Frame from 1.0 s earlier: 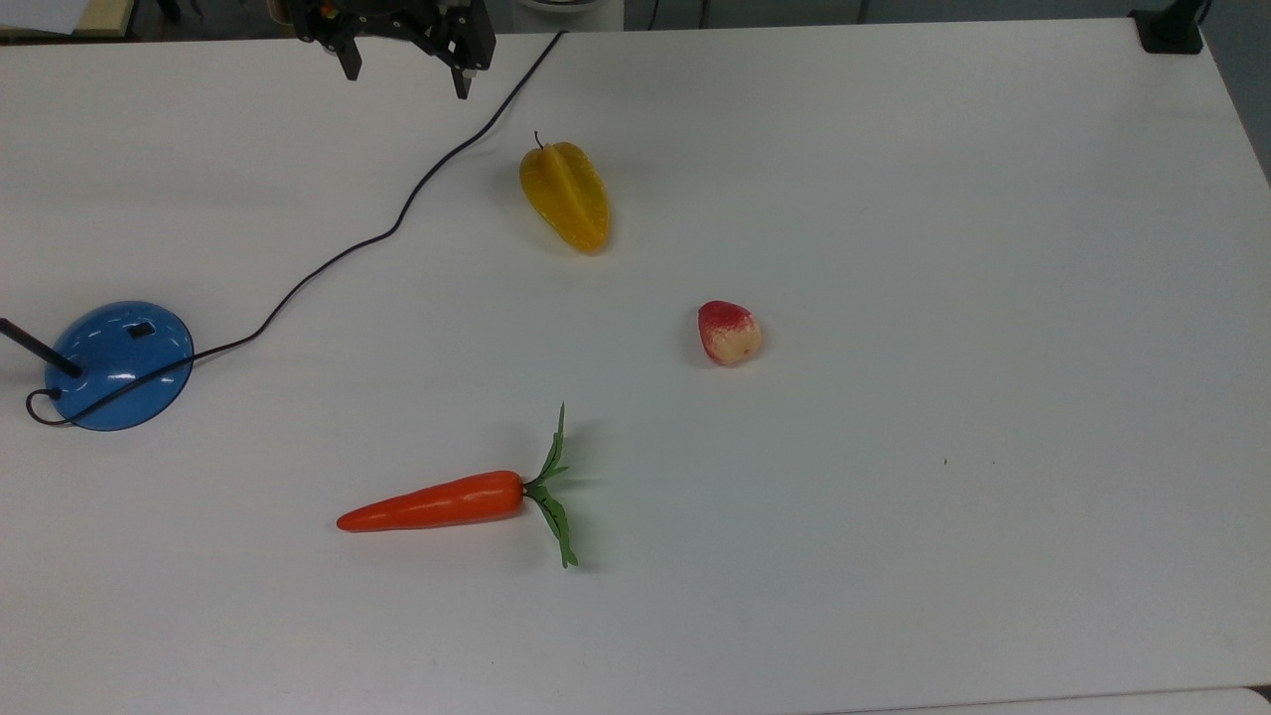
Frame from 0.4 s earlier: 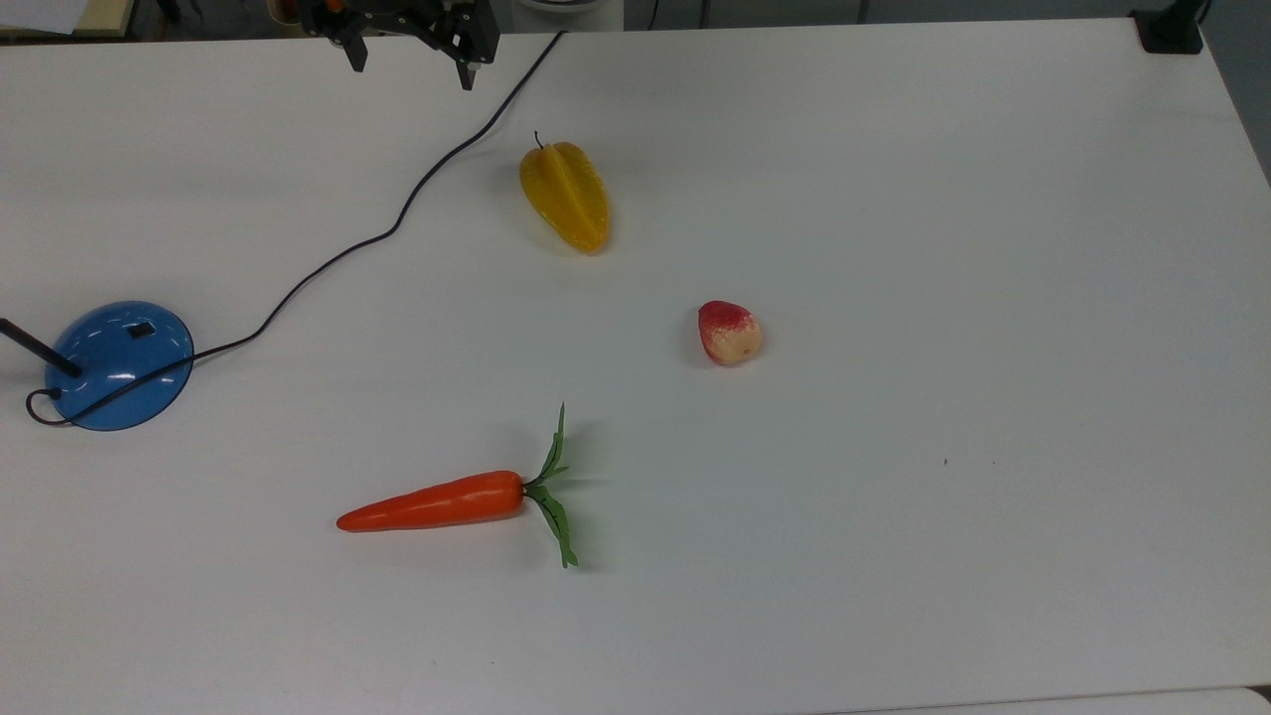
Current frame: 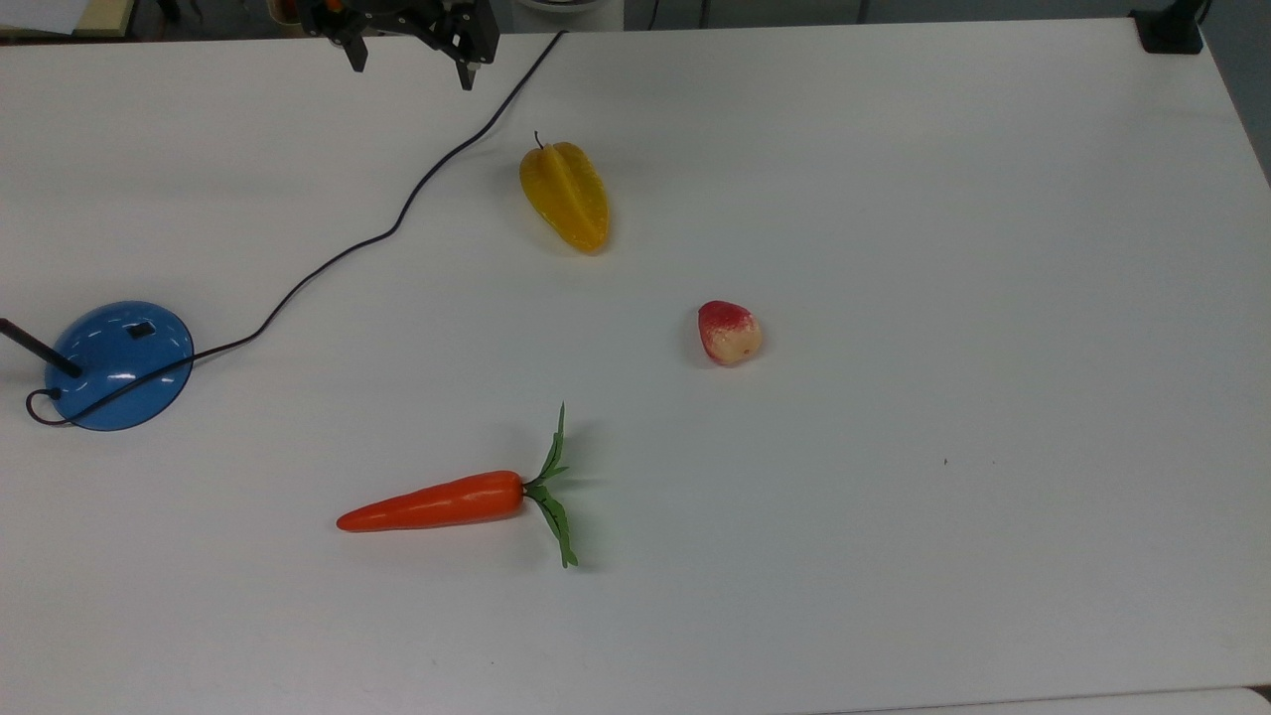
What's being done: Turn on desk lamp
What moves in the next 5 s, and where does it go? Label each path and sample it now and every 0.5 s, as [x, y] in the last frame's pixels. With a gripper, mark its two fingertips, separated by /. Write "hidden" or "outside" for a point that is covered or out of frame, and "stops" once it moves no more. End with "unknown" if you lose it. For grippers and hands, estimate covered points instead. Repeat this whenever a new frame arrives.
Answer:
gripper: [363, 63]/[462, 79] [401, 79]/[427, 83] [354, 164]/[355, 164] [211, 216]/[211, 216] [137, 262]/[138, 263] [120, 298]/[121, 299] [116, 321]/[116, 321] [114, 319]/[114, 320] [126, 324]/[126, 325] stops

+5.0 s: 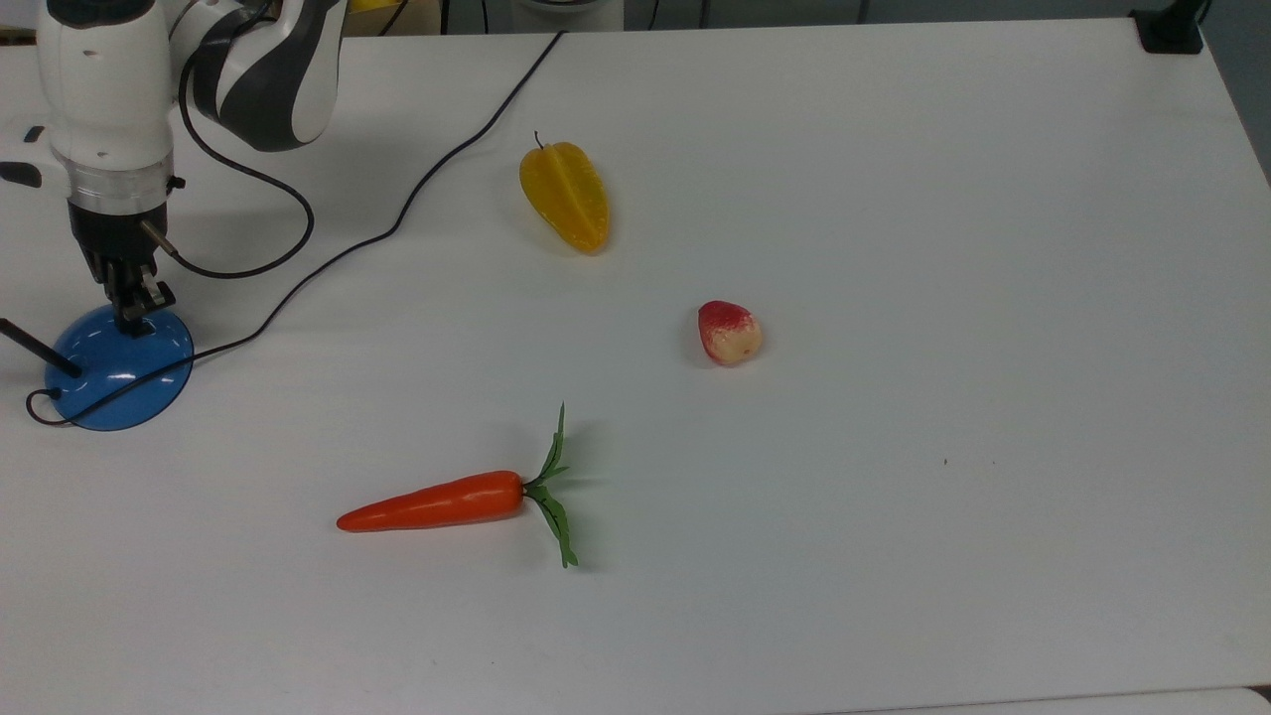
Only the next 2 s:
gripper: [128, 326]/[129, 326] [122, 331]/[123, 332] [121, 332]/[121, 333] [150, 334]/[151, 335] [313, 236]/[314, 237]

